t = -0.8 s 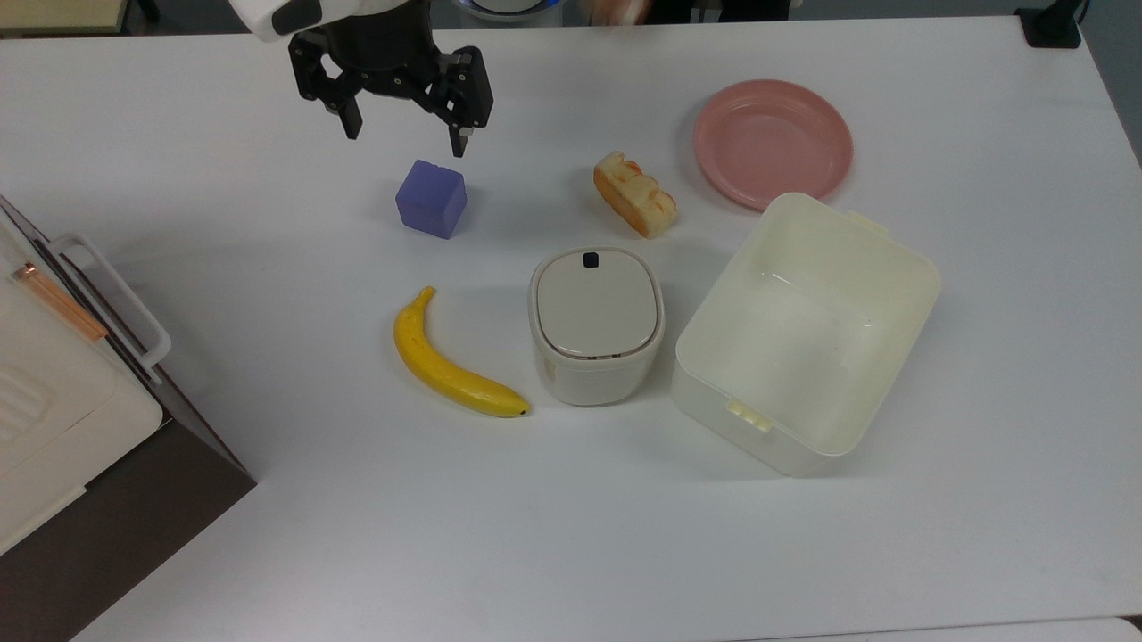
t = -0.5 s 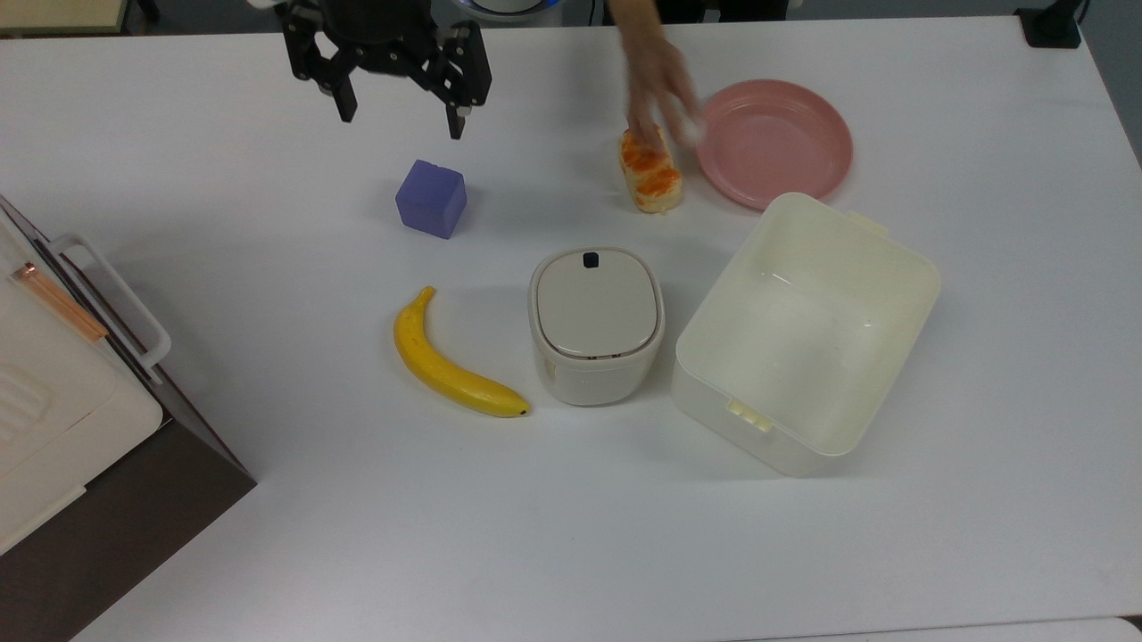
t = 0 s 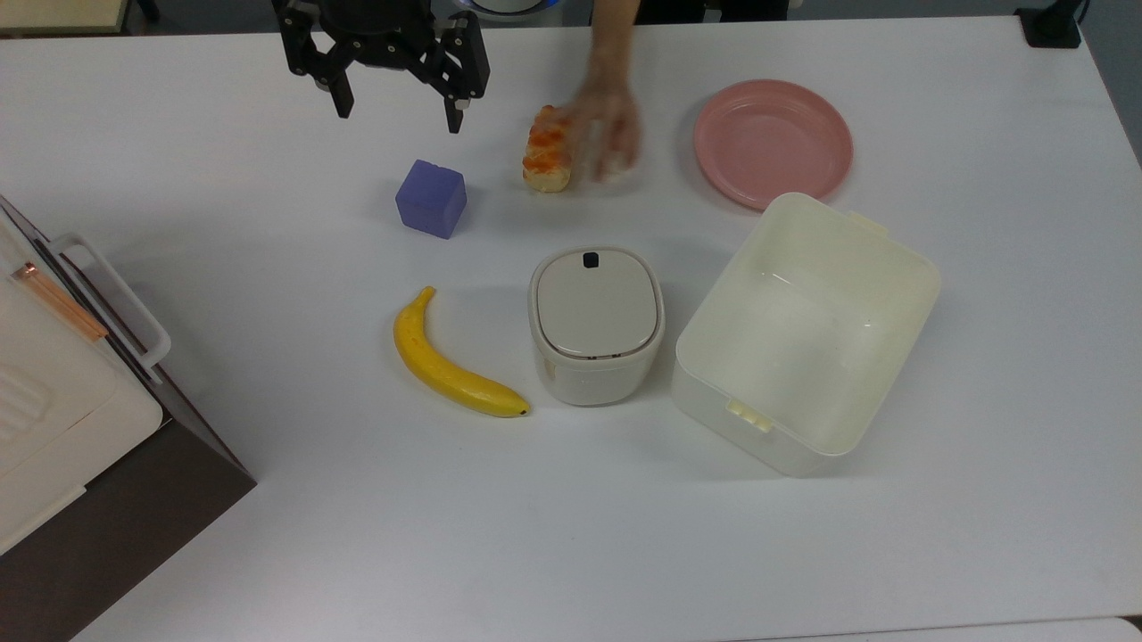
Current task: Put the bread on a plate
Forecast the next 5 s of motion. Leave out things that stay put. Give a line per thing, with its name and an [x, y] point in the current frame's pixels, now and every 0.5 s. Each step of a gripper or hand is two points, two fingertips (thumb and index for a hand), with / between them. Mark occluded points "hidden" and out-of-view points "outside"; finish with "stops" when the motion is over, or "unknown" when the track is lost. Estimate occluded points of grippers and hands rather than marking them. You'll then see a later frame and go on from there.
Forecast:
human hand: [569, 152]/[578, 180] [564, 140]/[534, 136] outside outside outside outside outside outside outside outside outside
gripper: [350, 110]/[451, 123] [353, 114]/[453, 127] [355, 115]/[455, 127] [357, 116]/[457, 127] [363, 116]/[463, 127] [367, 124]/[467, 135] [400, 103]/[497, 110] [455, 86]/[540, 88] [515, 119]/[588, 115] [523, 143]/[590, 138] [551, 148]/[583, 145]

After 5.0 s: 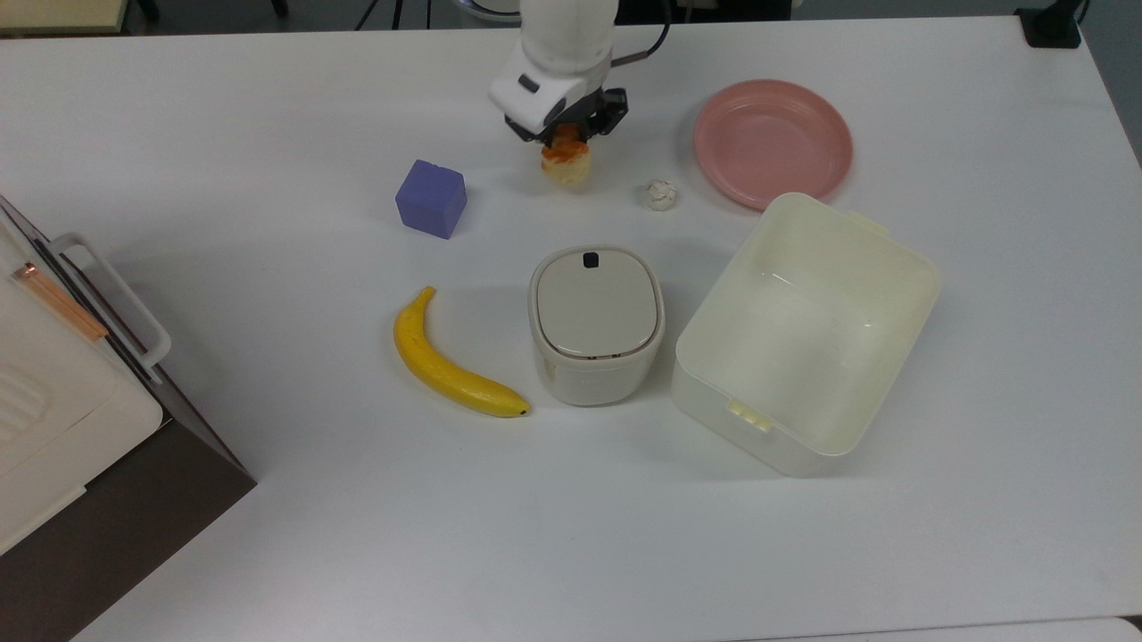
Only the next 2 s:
golden bread roll: [567, 144] [668, 131] [746, 126] [755, 140] [748, 148]
gripper: [552, 148]/[583, 145] [665, 118]/[697, 114] [727, 132]/[769, 127] [737, 124]/[806, 118] [669, 116]/[751, 118]

